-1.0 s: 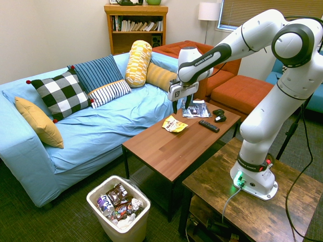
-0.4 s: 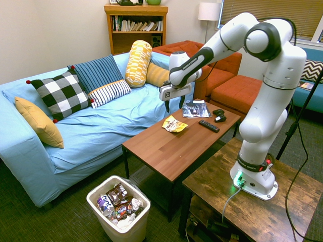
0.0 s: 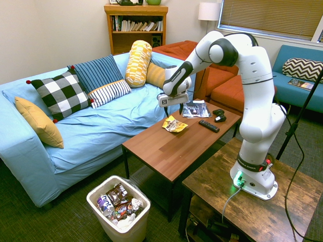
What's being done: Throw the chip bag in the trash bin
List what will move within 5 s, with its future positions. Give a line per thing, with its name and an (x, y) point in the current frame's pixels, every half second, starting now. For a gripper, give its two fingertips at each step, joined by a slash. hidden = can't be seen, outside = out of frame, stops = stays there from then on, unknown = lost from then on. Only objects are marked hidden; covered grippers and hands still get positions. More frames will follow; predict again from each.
yellow chip bag: (174, 125) (174, 125) (174, 124) (173, 124) (173, 124) (172, 124) (171, 120) (150, 113) (133, 128) (132, 160) (131, 176)
robot gripper: (168, 117)/(180, 114) (166, 120)/(178, 118) (166, 125)/(177, 123) (166, 125)/(176, 124) (167, 125)/(175, 124) (168, 125)/(173, 124) (168, 122)/(170, 122) (147, 115)/(149, 114) (129, 131)/(131, 130) (128, 164)/(131, 162) (126, 180)/(129, 177)

